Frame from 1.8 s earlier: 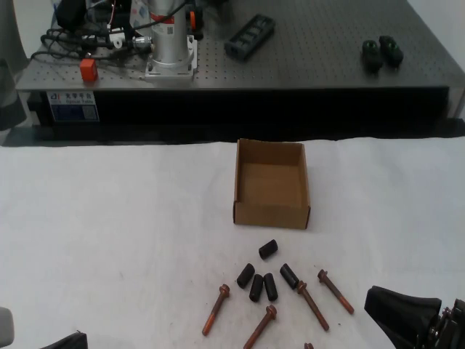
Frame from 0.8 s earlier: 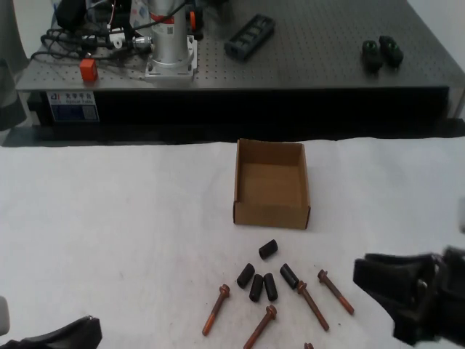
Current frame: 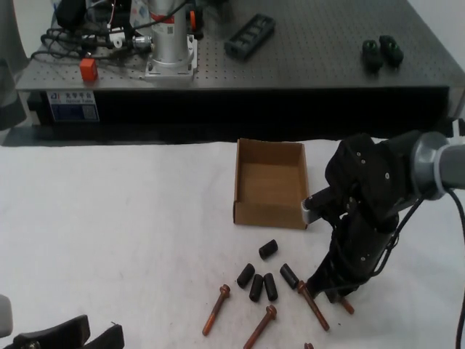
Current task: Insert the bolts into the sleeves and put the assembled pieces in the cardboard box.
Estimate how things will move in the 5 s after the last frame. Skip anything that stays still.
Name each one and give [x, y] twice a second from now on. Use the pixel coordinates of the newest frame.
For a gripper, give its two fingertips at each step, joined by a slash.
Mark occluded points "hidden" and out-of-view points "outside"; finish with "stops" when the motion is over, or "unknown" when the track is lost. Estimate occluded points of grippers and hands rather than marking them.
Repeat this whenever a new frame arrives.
copper-colored bolt: [336, 292] [337, 289] [362, 284] [387, 279] [400, 273] [363, 193] [313, 149] [294, 160] [291, 170] [289, 176] [280, 201]
black sleeve: [246, 276] [246, 276] [246, 276] [246, 276] [245, 275] [260, 236] [276, 210] [279, 216] [280, 225] [281, 230] [277, 207]
left gripper: [84, 324]/[120, 334] [153, 323]/[174, 337] [186, 306]/[204, 317] [219, 289]/[233, 297] [239, 278]/[251, 283] [256, 233]/[266, 241] [273, 202]/[282, 214] [276, 206]/[286, 221] [277, 215]/[286, 231] [278, 219]/[288, 235] [274, 198]/[284, 213]
right gripper: [331, 298]/[347, 287] [333, 292]/[344, 286] [356, 286]/[367, 280] [380, 280]/[391, 273] [392, 273]/[404, 266] [356, 193]/[366, 185] [307, 147]/[316, 138] [288, 157]/[296, 148] [284, 169]/[293, 161] [282, 177]/[291, 169] [279, 184]/[293, 171]

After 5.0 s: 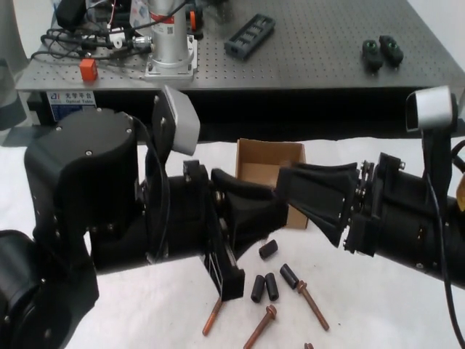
copper-colored bolt: [280, 201] [246, 122] [251, 145] [252, 170] [248, 179] [246, 178] [246, 178] [246, 178] [246, 178] hidden hidden
copper-colored bolt: [313, 305] [313, 305] [313, 305] [313, 305] [313, 305] [313, 305] [313, 305] [313, 304] [337, 256] [377, 277] [359, 248]
black sleeve: [277, 207] [247, 110] [253, 137] [255, 164] [250, 173] [248, 172] [248, 172] [248, 172] [248, 172] hidden hidden
black sleeve: [258, 289] [258, 289] [258, 289] [258, 289] [258, 289] [258, 289] [258, 289] [258, 289] [258, 289] [258, 289] [259, 277]
left gripper: [274, 198]/[284, 213] [240, 106]/[254, 111] [247, 135]/[259, 139] [249, 163]/[262, 166] [241, 124]/[261, 128] [173, 118]/[200, 124] [150, 200]/[170, 201] [152, 223]/[172, 220] [211, 276]/[229, 276] [251, 284]/[267, 289] [253, 278]/[267, 281]
right gripper: [279, 184]/[293, 171] [353, 174]/[360, 165] [369, 183]/[376, 173] [373, 189]/[380, 179] [364, 202]/[368, 187] [324, 235]/[339, 216] [310, 299]/[324, 286] [309, 308]/[320, 300] [333, 256]/[344, 250] [371, 272]/[382, 265] [353, 243]/[364, 237]

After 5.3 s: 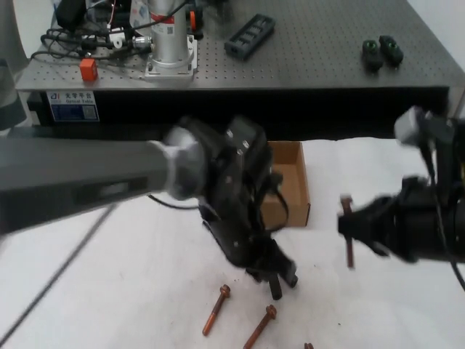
copper-colored bolt: [348, 231] [324, 153] [319, 169] [316, 178] [291, 155] [270, 149] [264, 174] [262, 186] stops
black sleeve: [260, 270] [304, 229] [309, 224] [308, 217] [288, 163] [272, 142] [266, 169] [264, 181] stops
black sleeve: [288, 276] [288, 276] [288, 276] [288, 276] [288, 276] [288, 276] [288, 276] [288, 276] [288, 276] [290, 274] [328, 257]
left gripper: [254, 274]/[267, 277] [299, 221]/[310, 236] [304, 216]/[315, 231] [303, 210]/[314, 224] [283, 159]/[296, 167] [266, 141]/[280, 145] [256, 165]/[271, 169] [205, 173]/[224, 180] [173, 216]/[190, 221] [194, 267]/[210, 271] [209, 301]/[224, 306]
right gripper: [341, 226]/[352, 220] [319, 147]/[328, 138] [314, 161]/[323, 152] [310, 171]/[320, 162] [345, 171]/[353, 162] [374, 178]/[381, 170] [364, 226]/[381, 212] [319, 268]/[340, 254] [290, 281]/[306, 272] [288, 282]/[301, 274] [325, 264]/[337, 256]

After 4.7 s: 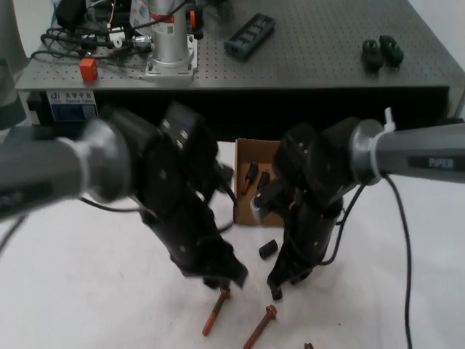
copper-colored bolt: [216, 310] [216, 310] [245, 274] [283, 199] [297, 168] [297, 168] [307, 158] [299, 156] hidden hidden hidden
copper-colored bolt: [259, 329] [259, 329] [259, 329] [259, 329] [259, 329] [259, 329] [259, 329] [259, 329] [259, 329] [244, 305] [204, 247]
black sleeve: [292, 273] [352, 246] [368, 281] [309, 254] [289, 231] [295, 205] [306, 167] [298, 149] hidden hidden hidden
left gripper: [209, 282]/[226, 286] [210, 313]/[223, 318] [239, 269]/[252, 273] [282, 189]/[291, 194] [297, 155]/[305, 162] [297, 154]/[305, 162] [287, 170]/[295, 178] [264, 248]/[276, 252] [253, 318]/[267, 321] [238, 301]/[250, 306] [200, 238]/[210, 243]
right gripper: [290, 281]/[302, 273] [349, 253]/[360, 245] [362, 286]/[373, 277] [303, 260]/[313, 251] [282, 237]/[292, 228] [286, 211]/[296, 203] [298, 172]/[310, 165] [292, 153]/[305, 148] [274, 158]/[289, 155] [272, 181]/[289, 177] [272, 243]/[290, 236]

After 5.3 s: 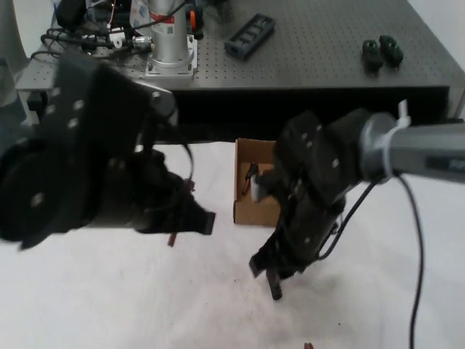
copper-colored bolt: [180, 212] [184, 227] [217, 214] [275, 183] [290, 198] [295, 185] [323, 148] [291, 132] hidden hidden [296, 190]
black sleeve: [275, 286] [279, 277] [291, 275] [298, 316] [286, 258] [294, 217] [323, 140] [290, 122] hidden hidden [296, 186]
left gripper: [177, 201]/[187, 205] [182, 211]/[193, 215] [215, 196]/[226, 202] [274, 163]/[282, 171] [290, 178]/[298, 185] [288, 177]/[297, 185] [285, 205]/[294, 214] [264, 335]/[285, 328] [278, 344]/[296, 341] [287, 348]/[302, 348] [289, 348]/[299, 348]
right gripper: [272, 281]/[290, 272] [275, 286]/[289, 278] [286, 282]/[298, 275] [295, 326]/[305, 313] [281, 269]/[290, 254] [287, 226]/[298, 213] [315, 145]/[328, 138] [283, 126]/[296, 121] [285, 166]/[300, 160] [284, 175]/[301, 168] [285, 132]/[303, 125]

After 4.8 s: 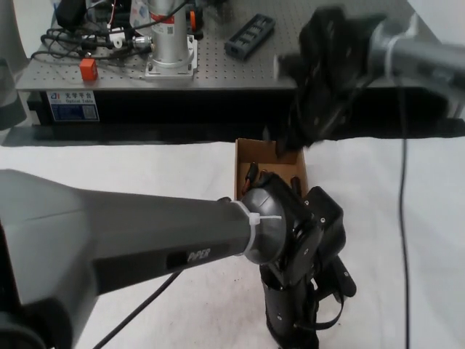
copper-colored bolt: hidden hidden hidden [175, 275] [165, 286] [165, 286] [170, 293] [176, 300] [182, 305] stops
black sleeve: hidden hidden hidden [269, 250] [278, 261] [306, 290] [317, 303] [311, 296] [306, 286] [304, 284] [335, 306]
left gripper: [289, 348]/[300, 348] [288, 348]/[299, 348] [220, 291]/[231, 294] [172, 263]/[183, 268] [163, 274]/[174, 279] [163, 275]/[174, 279] [169, 280]/[180, 285] [176, 286]/[187, 291] [182, 292]/[193, 297] stops
right gripper: [280, 153]/[299, 145] [292, 101]/[307, 96] [273, 193]/[292, 185] [263, 247]/[283, 238] [271, 260]/[289, 246] [292, 293]/[312, 274] [309, 320]/[333, 308] [302, 314]/[328, 312] [294, 291]/[320, 296] [294, 286]/[315, 291] [330, 315]/[341, 305]

